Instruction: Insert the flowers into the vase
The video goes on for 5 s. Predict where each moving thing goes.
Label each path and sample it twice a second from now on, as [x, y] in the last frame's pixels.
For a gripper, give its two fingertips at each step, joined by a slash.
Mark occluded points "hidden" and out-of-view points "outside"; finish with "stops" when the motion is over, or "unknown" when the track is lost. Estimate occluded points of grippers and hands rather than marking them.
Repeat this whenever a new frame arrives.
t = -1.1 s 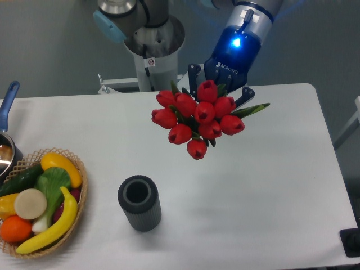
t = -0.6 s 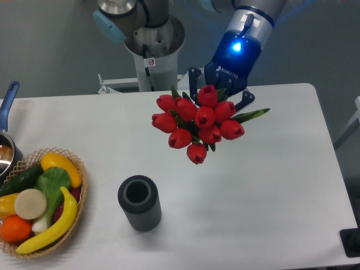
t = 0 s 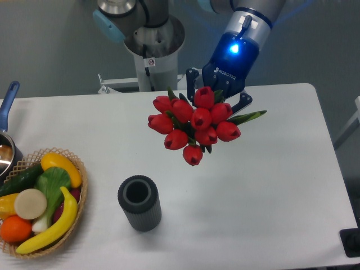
red tulip bouquet: [198, 124] [168, 134] [136, 125] [133, 115] [129, 125] [125, 136] [130, 151] [133, 161] [135, 170] [136, 176] [136, 179]
gripper: [205, 133]/[192, 126] [180, 151]/[168, 143] [148, 149]/[137, 140] [140, 144]/[132, 133] [134, 152]/[126, 142] [129, 162]/[122, 151] [131, 171]/[124, 160] [135, 182]/[128, 171] [134, 185]/[128, 174] [137, 191]/[130, 180] [137, 193]/[131, 182]

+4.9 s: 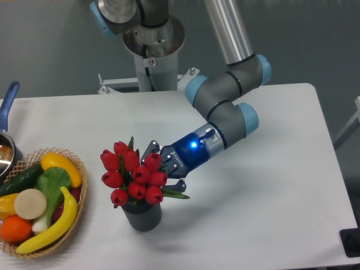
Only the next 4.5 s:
red tulip bouquet: [136, 179] [136, 180] [135, 182] [135, 184] [136, 186] [136, 190] [136, 194] stops
gripper: [137, 193]/[131, 182] [137, 193]/[130, 182] [138, 196]/[131, 185] [139, 197]/[131, 183] [143, 200]/[130, 180] [146, 201]/[129, 176] [150, 202]/[130, 172] [155, 193]/[134, 164] [176, 188]/[153, 162] [219, 162]/[190, 145]

